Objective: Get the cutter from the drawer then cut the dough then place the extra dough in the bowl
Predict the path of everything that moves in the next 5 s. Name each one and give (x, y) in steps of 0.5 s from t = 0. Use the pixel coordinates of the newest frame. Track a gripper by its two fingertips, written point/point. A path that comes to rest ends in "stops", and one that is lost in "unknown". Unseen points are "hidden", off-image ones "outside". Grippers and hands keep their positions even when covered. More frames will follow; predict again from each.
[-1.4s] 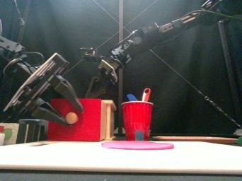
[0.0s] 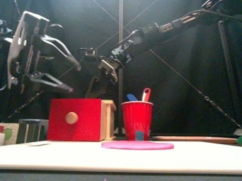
robot's left gripper: (63, 84)/(70, 59) (67, 60)/(65, 38) (59, 58)/(57, 44) (55, 59)/(54, 49) (54, 59)/(52, 50) (51, 66)/(49, 57) (50, 66)/(48, 58) (50, 66)/(48, 58) (47, 76)/(44, 68) stops
robot's right gripper: (93, 102)/(93, 102) (89, 96)/(89, 97) (87, 84)/(87, 84) (85, 79)/(88, 84) (80, 83)/(85, 88) (79, 87)/(86, 91) (77, 97)/(84, 100) (78, 102)/(85, 104) (79, 106)/(85, 108) (81, 109)/(84, 110) (77, 98)/(80, 99)

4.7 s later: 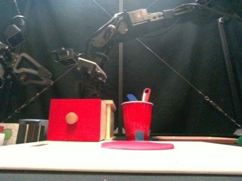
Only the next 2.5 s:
round metal dough cutter: hidden hidden (75, 94) (81, 86) (100, 71) (148, 88)
robot's right gripper: (79, 106)/(82, 107) (76, 91)/(79, 93) (75, 79)/(79, 82) (80, 75)/(83, 78) (100, 56)/(102, 60) (146, 67)/(147, 71)

